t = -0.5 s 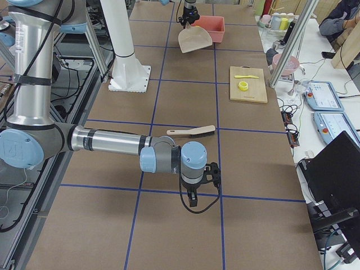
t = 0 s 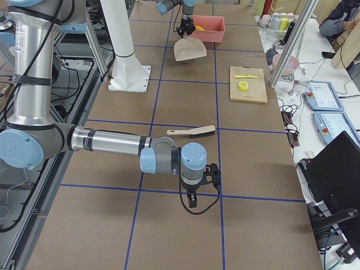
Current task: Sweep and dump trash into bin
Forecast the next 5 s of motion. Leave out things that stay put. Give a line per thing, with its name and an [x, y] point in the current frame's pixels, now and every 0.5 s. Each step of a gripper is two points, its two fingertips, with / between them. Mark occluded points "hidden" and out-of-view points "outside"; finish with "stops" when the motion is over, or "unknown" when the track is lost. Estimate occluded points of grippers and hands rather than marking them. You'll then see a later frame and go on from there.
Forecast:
beige dustpan: [190, 48] [186, 53] [183, 57] [181, 60] stops
robot's left gripper: [185, 42]/[181, 42] [184, 47]/[181, 47] [183, 51]/[180, 51] [183, 53]/[179, 52] [183, 53]/[179, 53] [186, 53]/[177, 52] [187, 51]/[176, 50] [196, 40]/[185, 42] [208, 23]/[200, 27] [214, 4]/[209, 10] outside/[207, 0]

